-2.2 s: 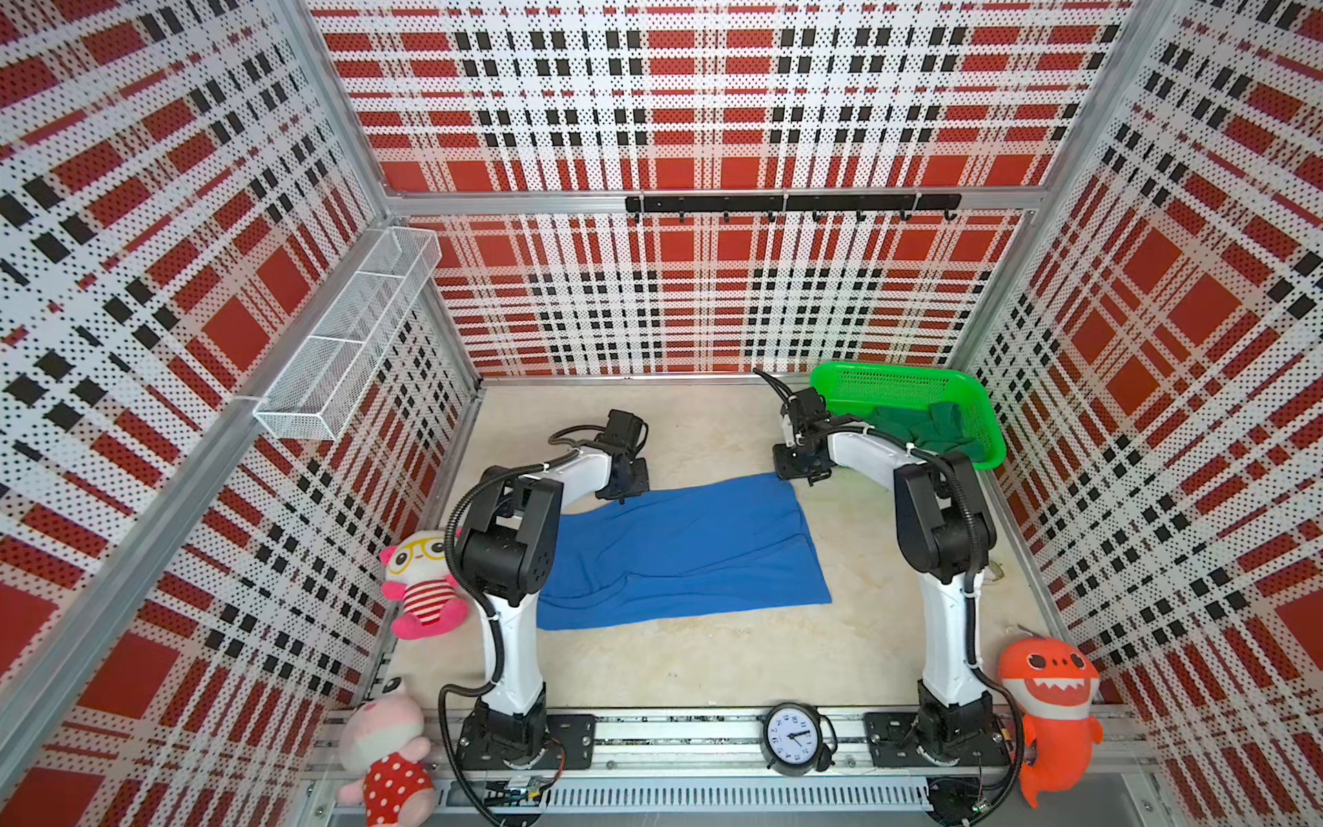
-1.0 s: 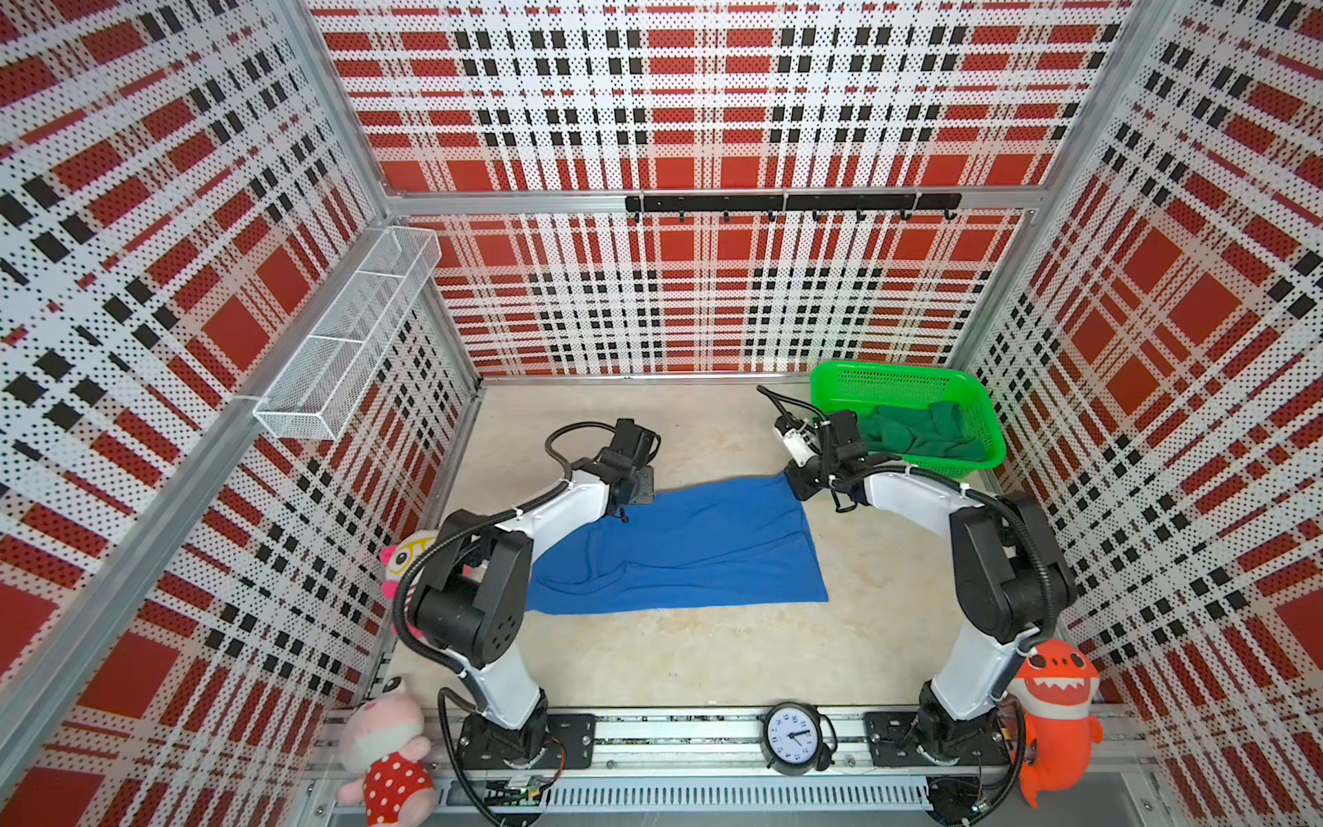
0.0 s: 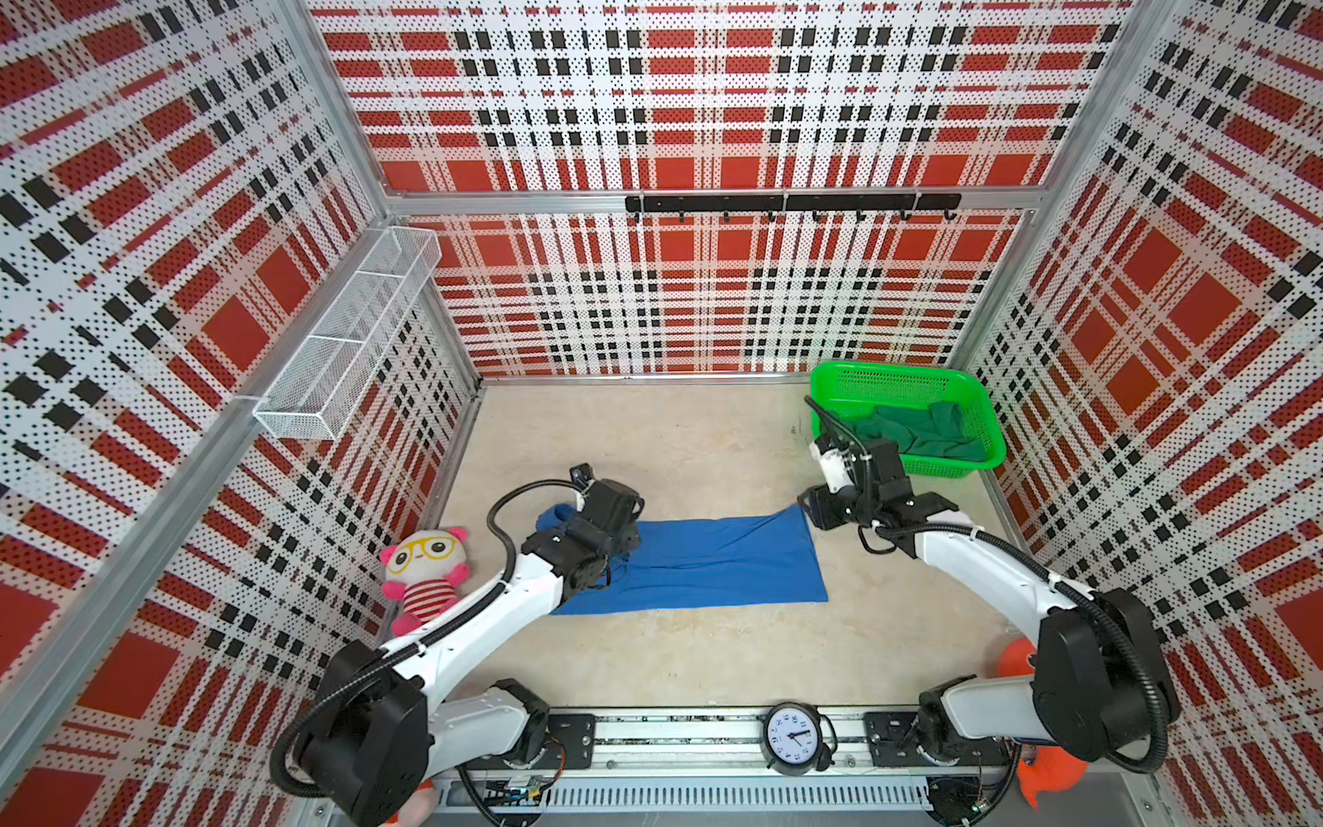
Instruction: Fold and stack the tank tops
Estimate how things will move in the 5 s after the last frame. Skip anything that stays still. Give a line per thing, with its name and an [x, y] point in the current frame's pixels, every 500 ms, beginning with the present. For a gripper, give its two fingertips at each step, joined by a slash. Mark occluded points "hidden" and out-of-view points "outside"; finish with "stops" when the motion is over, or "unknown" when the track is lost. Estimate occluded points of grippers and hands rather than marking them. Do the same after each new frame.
blue tank top: [680, 562] [678, 562] [678, 562] [678, 562] [678, 562] [687, 559] [696, 556] [707, 550] [715, 542] stops
robot's left gripper: [598, 528]/[627, 518] [549, 507]/[567, 493] [514, 534]/[527, 518] [550, 511]/[577, 495] [537, 551]/[557, 536] [540, 519]/[564, 502] [575, 557]/[593, 543] [654, 454]/[675, 445] [679, 435]/[716, 436] [651, 548]/[679, 543] [677, 666]/[698, 652]
robot's right gripper: [799, 500]/[819, 493] [777, 522]/[792, 523] [791, 531]/[805, 534] [784, 519]/[798, 521] [791, 529]/[804, 532] [787, 518]/[803, 518] [756, 525]/[767, 523] [765, 581]/[777, 582] [760, 552]/[783, 556] [778, 596]/[797, 597] [778, 621]/[797, 623]

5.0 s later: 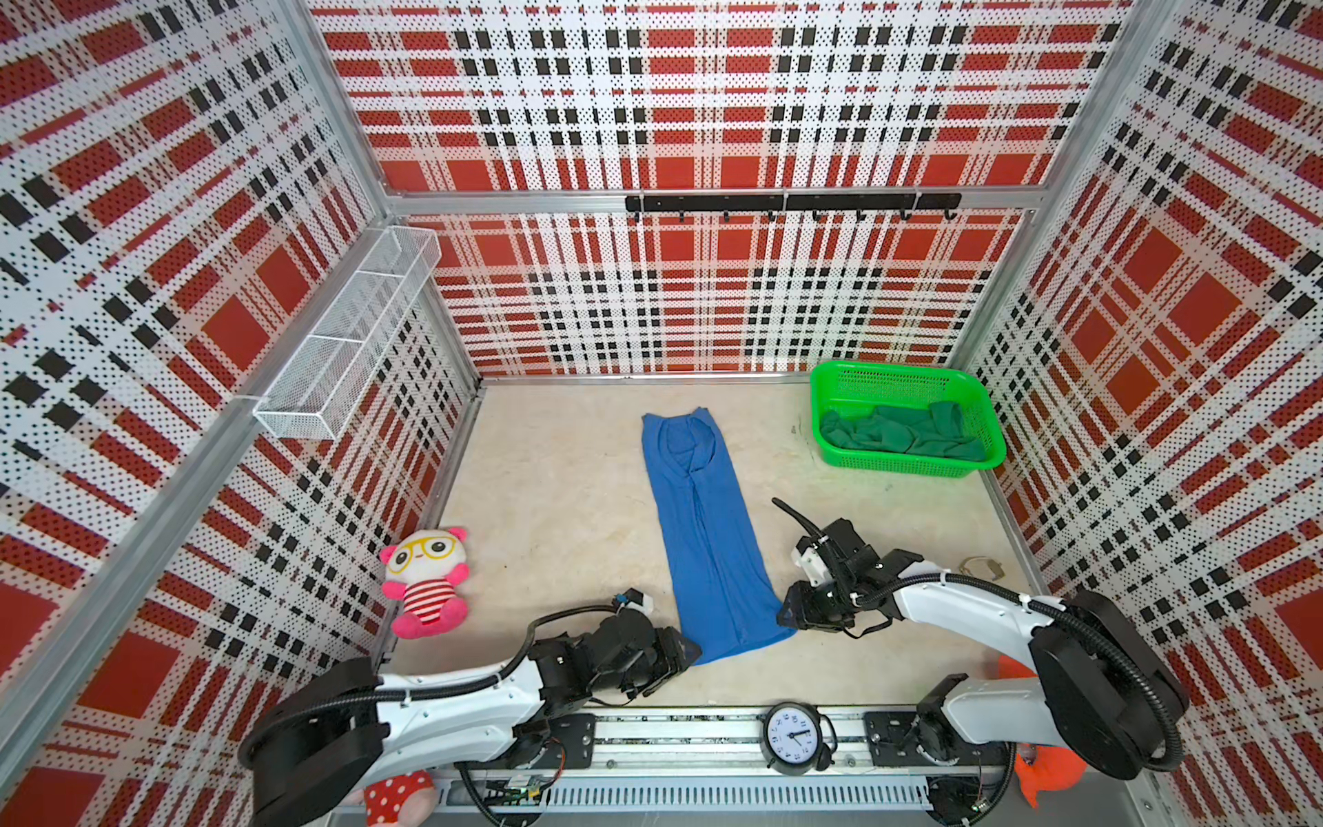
blue tank top: [715, 542] [714, 541] [709, 530] [703, 508] [699, 492] [701, 484] [698, 496] [692, 521] stops
robot's left gripper: [679, 666]/[699, 652] [692, 661]/[697, 657] [690, 641]/[690, 640] [653, 575]/[654, 574] [649, 506]/[650, 505] [649, 464]/[673, 457] [685, 510]/[706, 505] [667, 568]/[692, 562] [632, 606]/[657, 595] [643, 605]/[660, 593] [653, 598]/[657, 595]
robot's right gripper: [778, 622]/[797, 624] [781, 626]/[791, 627] [778, 634]/[779, 634] [763, 548]/[764, 547] [740, 485]/[742, 485] [730, 454]/[755, 450] [737, 520]/[748, 519] [736, 578]/[756, 578] [752, 603]/[770, 607] [732, 596]/[749, 602] [738, 601]/[740, 601]

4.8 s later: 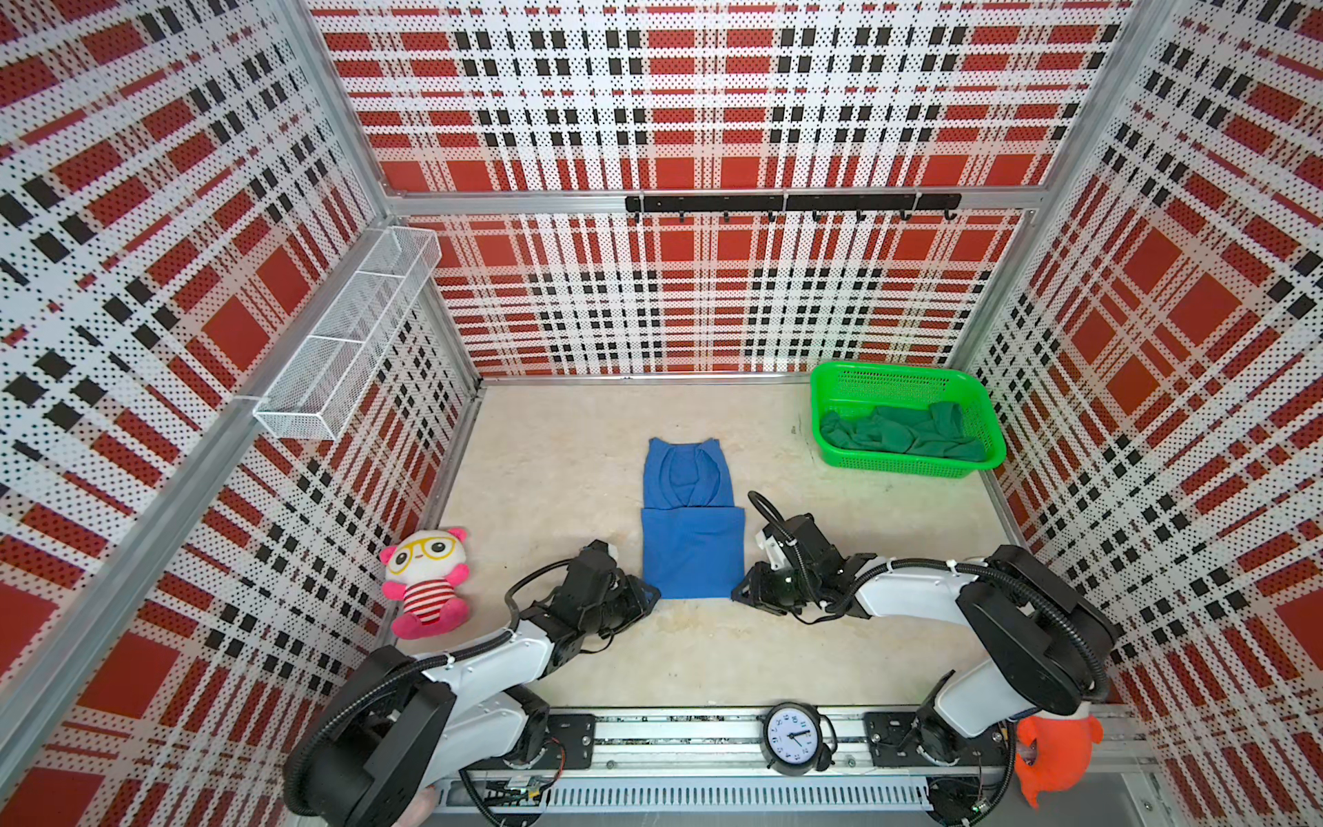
blue tank top: [692, 521] [695, 525] [696, 518] [694, 509] [692, 496] [692, 490] [692, 490] [688, 488] [690, 488] [633, 467] [569, 438]
robot's left gripper: [648, 601]/[659, 594] [659, 598]/[660, 598] [660, 569]/[661, 569] [644, 512]/[645, 512] [648, 466]/[649, 465] [635, 448]/[658, 444] [670, 480]/[691, 473] [651, 477]/[677, 467] [687, 483]/[723, 483] [633, 474]/[667, 479] [544, 435]/[578, 439]
robot's right gripper: [732, 597]/[742, 601] [747, 602]/[748, 602] [750, 580]/[751, 580] [743, 512]/[745, 511] [741, 470]/[742, 470] [736, 458]/[754, 454] [719, 496]/[731, 496] [728, 502]/[746, 502] [784, 444]/[830, 444] [822, 448]/[872, 449] [859, 445]/[910, 449]

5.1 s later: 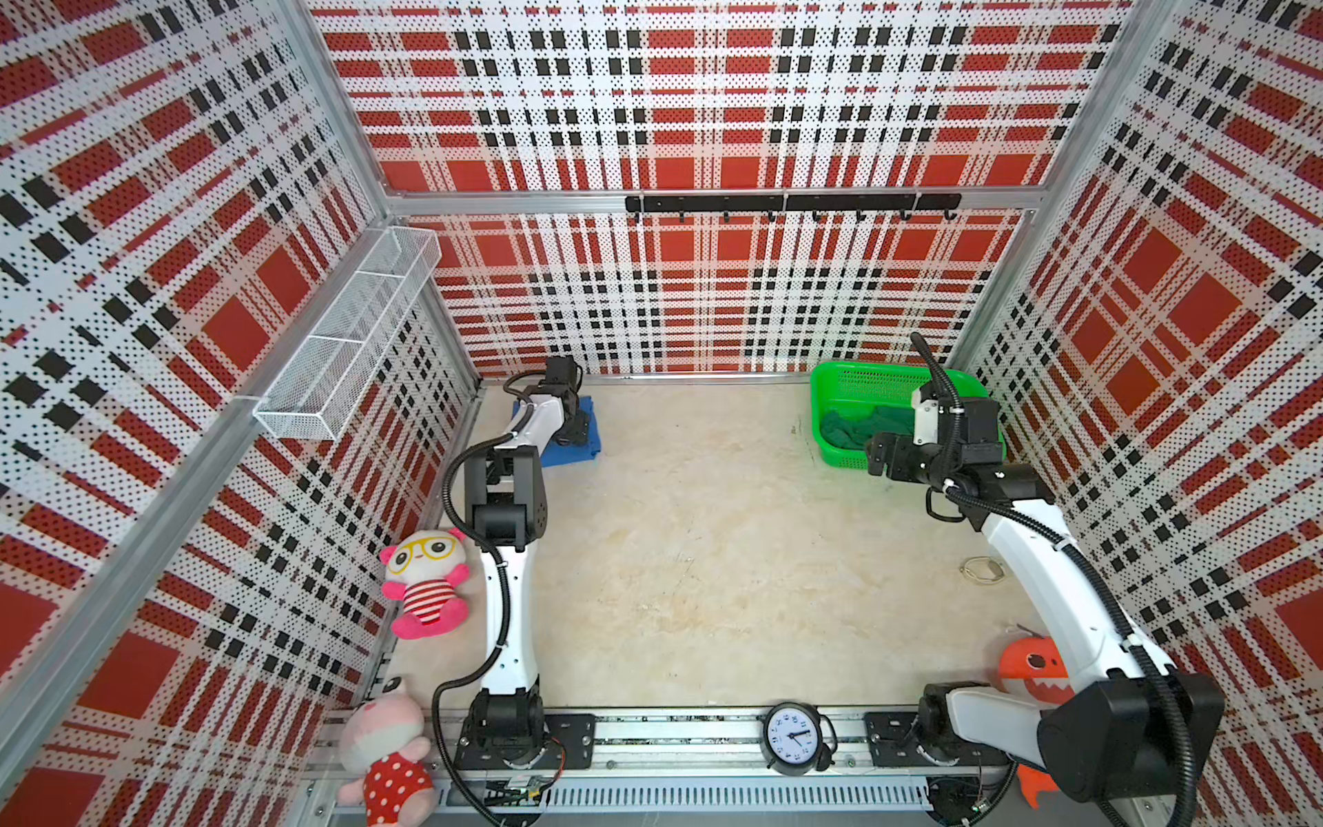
green tank top: [903, 432] [903, 432] [899, 434] [841, 380] [732, 513] stops
robot's left gripper: [541, 432]/[575, 436] [537, 401]/[583, 410] [638, 475]/[688, 481] [672, 453]/[714, 453] [652, 490]/[675, 484] [682, 526]/[697, 525] [781, 552]/[807, 559] [789, 543]/[790, 544] [705, 521]/[706, 521] [686, 516]/[687, 516] [613, 512]/[622, 508]
robot's right gripper: [869, 446]/[921, 452] [884, 417]/[931, 427] [894, 404]/[896, 405] [855, 310]/[857, 310] [755, 408]/[775, 407] [812, 497]/[833, 497] [842, 533]/[862, 538] [833, 544]/[852, 548] [808, 543]/[828, 548] [774, 541]/[775, 541] [758, 530]/[778, 530]

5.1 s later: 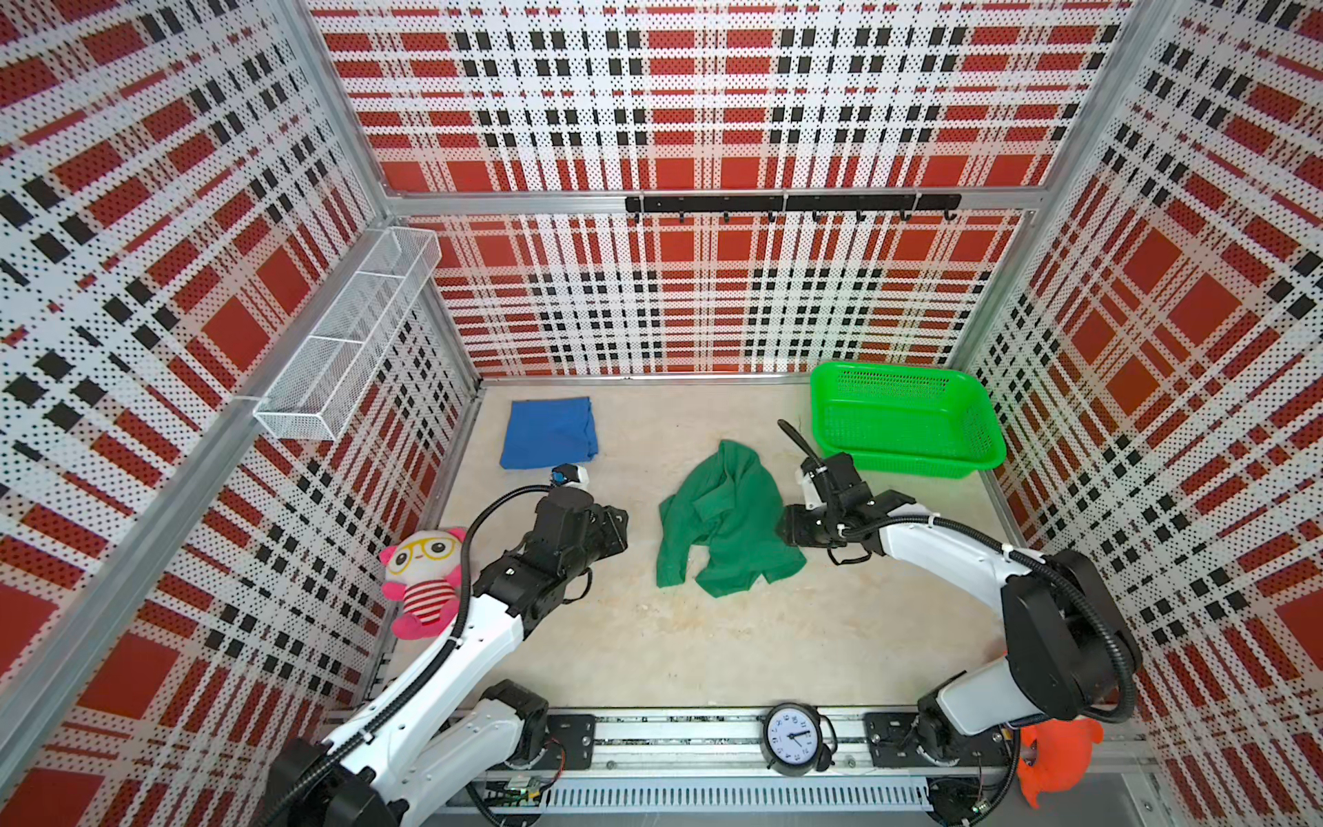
green tank top: [730, 521] [730, 521] [720, 529] [713, 531] [716, 531] [714, 529] [673, 528] [610, 529] [610, 529] [623, 527] [639, 452]
robot's left gripper: [610, 519]/[626, 514] [610, 528]/[631, 521] [592, 518]/[614, 510] [615, 543]/[637, 536] [641, 579]/[664, 573] [668, 547]/[669, 547] [549, 476]/[550, 476] [558, 534]/[559, 534] [563, 535]/[563, 534] [572, 497]/[573, 497] [564, 329]/[564, 329]
robot's right gripper: [774, 531]/[796, 532] [789, 545]/[790, 545] [684, 536]/[687, 534] [729, 527]/[753, 525] [775, 530]/[800, 531] [788, 550]/[814, 552] [793, 552]/[818, 555] [723, 574]/[741, 572] [665, 573]/[685, 567] [669, 563]/[670, 563] [730, 431]/[732, 430]

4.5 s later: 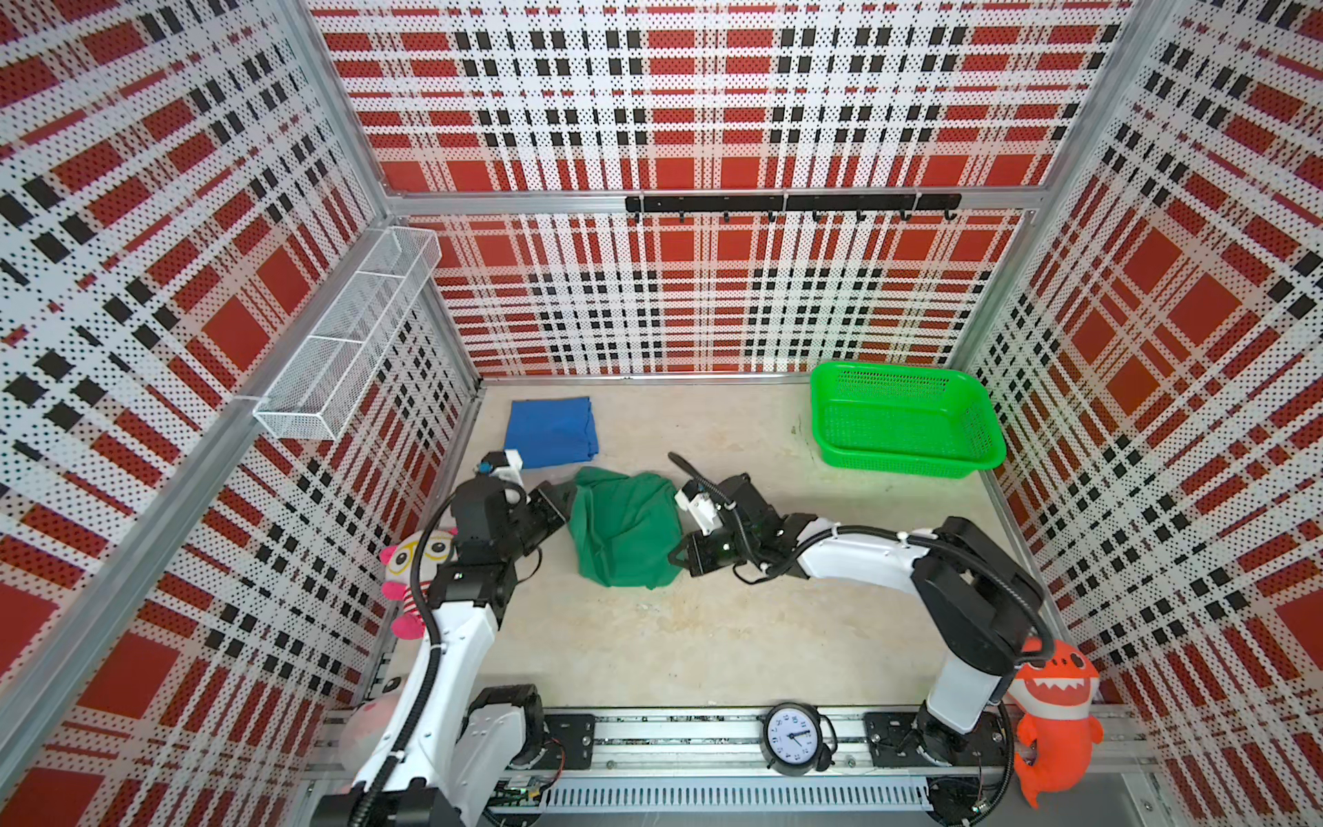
green tank top: [624, 527] [640, 446] [658, 391] [690, 382] [698, 388] [701, 442] [703, 493] [703, 497] [705, 498] [703, 501] [707, 524]
robot's left gripper: [574, 488]/[574, 488] [560, 321]/[561, 321] [529, 313]/[530, 313] [594, 302]/[594, 301] [585, 344]/[586, 344] [597, 536]/[597, 536] [581, 573]/[599, 554] [593, 503]/[619, 487] [641, 424]/[666, 415] [663, 468]/[680, 463] [650, 521]/[665, 515]
robot's right gripper: [671, 557]/[672, 557] [735, 426]/[737, 425] [820, 380]/[822, 379] [777, 323]/[778, 323] [792, 364]/[794, 364] [793, 526]/[794, 527] [792, 546]/[803, 553] [784, 567]/[802, 574] [825, 581]/[848, 587] [766, 567]/[773, 568] [808, 540]/[815, 541]

